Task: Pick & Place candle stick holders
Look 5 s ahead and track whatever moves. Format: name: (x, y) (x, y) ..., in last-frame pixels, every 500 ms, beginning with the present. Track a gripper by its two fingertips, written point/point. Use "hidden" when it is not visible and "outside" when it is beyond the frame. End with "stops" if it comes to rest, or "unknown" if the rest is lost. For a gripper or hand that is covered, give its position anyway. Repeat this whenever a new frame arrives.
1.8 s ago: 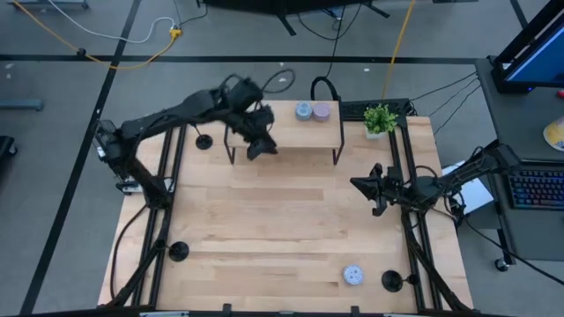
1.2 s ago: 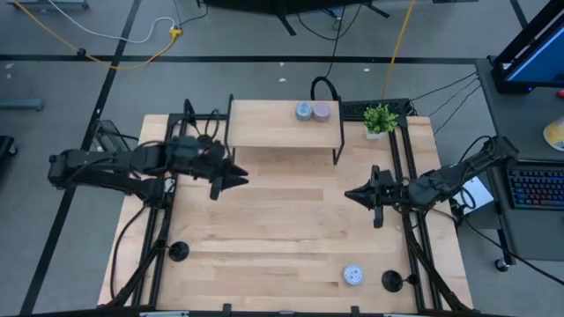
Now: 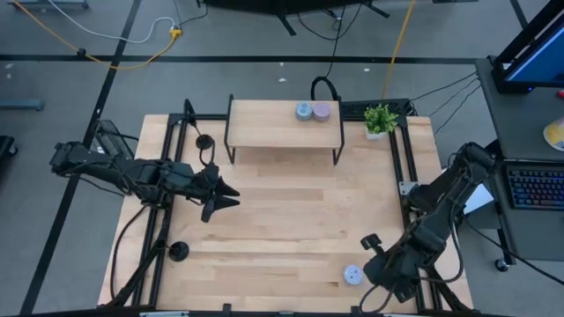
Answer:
robot's left gripper: (240, 196)/(240, 203) (240, 201)/(238, 209) (236, 205)/(234, 212) (235, 207)/(233, 214) stops
robot's right gripper: (373, 278)/(373, 278) (367, 272)/(366, 271) (367, 281)/(359, 268) (361, 286)/(349, 265) (357, 286)/(347, 264) (354, 286)/(346, 265) (355, 286)/(347, 265) (354, 284)/(346, 263) (354, 282)/(347, 264) (352, 280)/(345, 261) (350, 280)/(343, 262)

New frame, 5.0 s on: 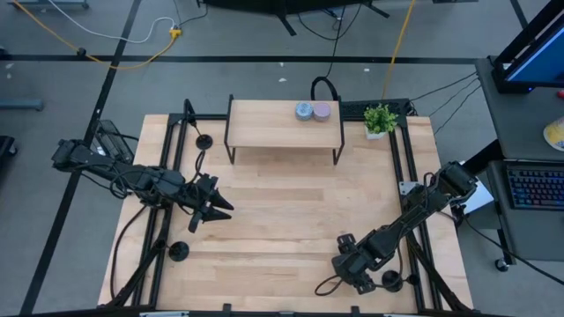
pale blue patterned candle tin: hidden hidden (328, 235) (318, 168) (315, 135) (316, 130) (318, 131) (315, 131) stops
robot's right gripper: (350, 280)/(343, 262) (345, 274)/(339, 255) (326, 244)/(321, 224) (308, 177)/(308, 158) (310, 140)/(314, 123) (312, 140)/(316, 124) (312, 141)/(316, 125) (309, 141)/(313, 125) (309, 138)/(313, 122) stops

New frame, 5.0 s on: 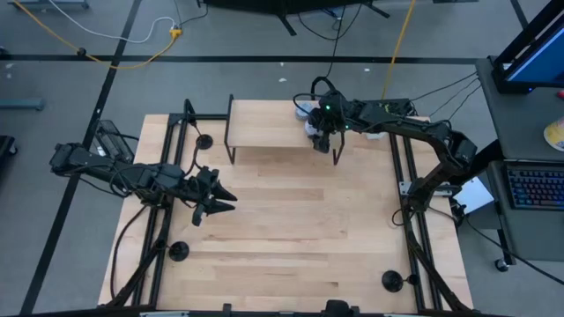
robot's left gripper: (237, 200)/(235, 208) (237, 200)/(235, 208) (237, 200)/(235, 208) (237, 200)/(235, 208) (238, 200)/(235, 207) (238, 198)/(236, 206) (238, 198)/(236, 206) (239, 195)/(237, 203) (239, 169)/(238, 175) (223, 143)/(227, 148) (204, 125)/(211, 127)
robot's right gripper: (308, 136)/(312, 120) (307, 136)/(312, 120) (307, 137)/(313, 119) (308, 135)/(315, 116) (322, 131)/(331, 112) (331, 133)/(341, 116) (334, 133)/(340, 121) (342, 146)/(346, 138) (357, 150)/(360, 143) (361, 157)/(363, 149) (363, 158)/(365, 150)

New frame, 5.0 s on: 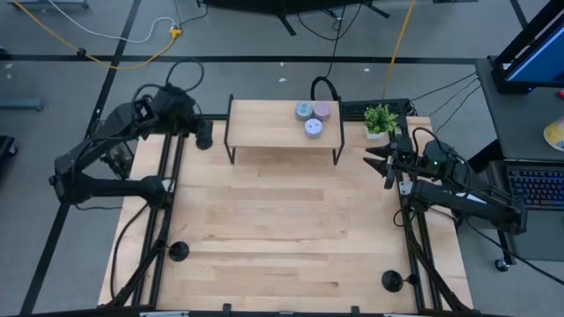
robot's left gripper: (204, 125)/(211, 127) (189, 113)/(196, 113) (188, 112)/(196, 113) (190, 114)/(198, 115) (190, 112)/(197, 112) (190, 111)/(197, 111) (188, 114)/(196, 113) (188, 113)/(196, 112) (189, 115)/(197, 114) (190, 118)/(198, 117) (192, 120)/(200, 120)

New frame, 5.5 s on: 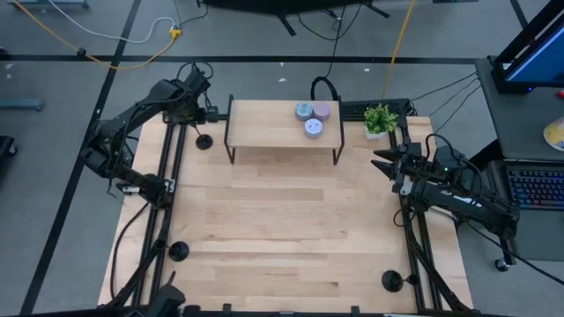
black candlestick holder: (200, 135) (196, 129) (194, 119) (205, 99) (228, 96) (235, 97) (241, 98) (242, 99) (251, 110) (254, 117) (242, 119)
robot's left gripper: (195, 123)/(201, 123) (193, 124)/(193, 124) (182, 114)/(182, 114) (187, 91)/(187, 91) (216, 90)/(217, 90) (232, 92)/(232, 92) (230, 90)/(230, 90) (231, 91)/(231, 91) (238, 101)/(238, 101) (242, 109)/(242, 109) (230, 110)/(230, 110)

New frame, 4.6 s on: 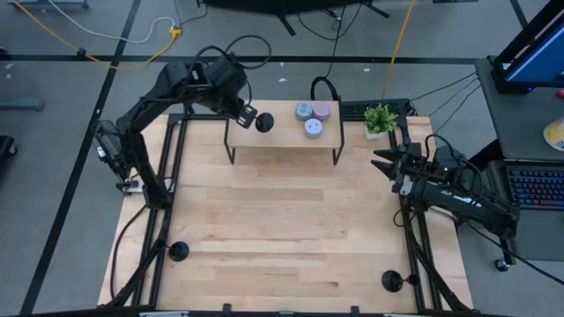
black candlestick holder: (255, 118) (239, 120) stops
robot's left gripper: (242, 109)/(242, 109) (226, 112)/(226, 112) (224, 111)/(224, 111) (225, 111)/(225, 111) (227, 112)/(227, 112) (227, 112)/(227, 112) (225, 109)/(227, 111) (225, 110)/(228, 112) (224, 107)/(226, 109) (228, 106)/(230, 107) (229, 107)/(231, 108)

